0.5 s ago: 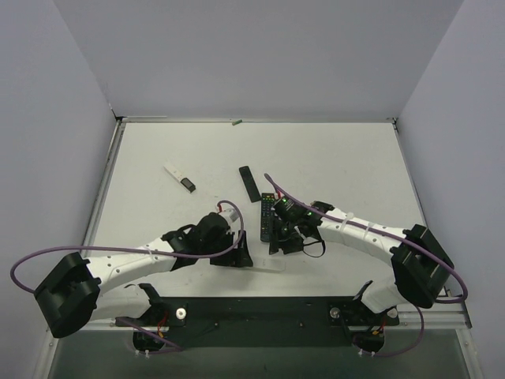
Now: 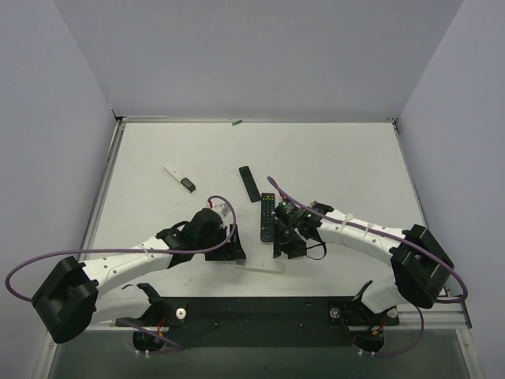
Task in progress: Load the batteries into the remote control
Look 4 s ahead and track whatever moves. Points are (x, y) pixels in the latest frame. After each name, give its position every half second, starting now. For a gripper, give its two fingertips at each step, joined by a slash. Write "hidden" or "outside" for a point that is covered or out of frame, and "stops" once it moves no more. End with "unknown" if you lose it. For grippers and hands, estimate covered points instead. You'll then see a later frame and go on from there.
robot's left gripper: (228, 257)/(245, 256) (229, 259)/(243, 259) (231, 262)/(243, 262) (234, 263)/(242, 263) (234, 263)/(241, 263) (234, 262)/(242, 262) (221, 241)/(237, 238) (170, 215)/(190, 208) (118, 208)/(144, 200)
robot's right gripper: (275, 257)/(287, 257) (275, 261)/(287, 261) (276, 263)/(286, 263) (275, 264)/(283, 263) (276, 265)/(282, 264) (275, 264)/(282, 263) (271, 239)/(290, 238) (314, 211)/(341, 215) (349, 202)/(381, 210)

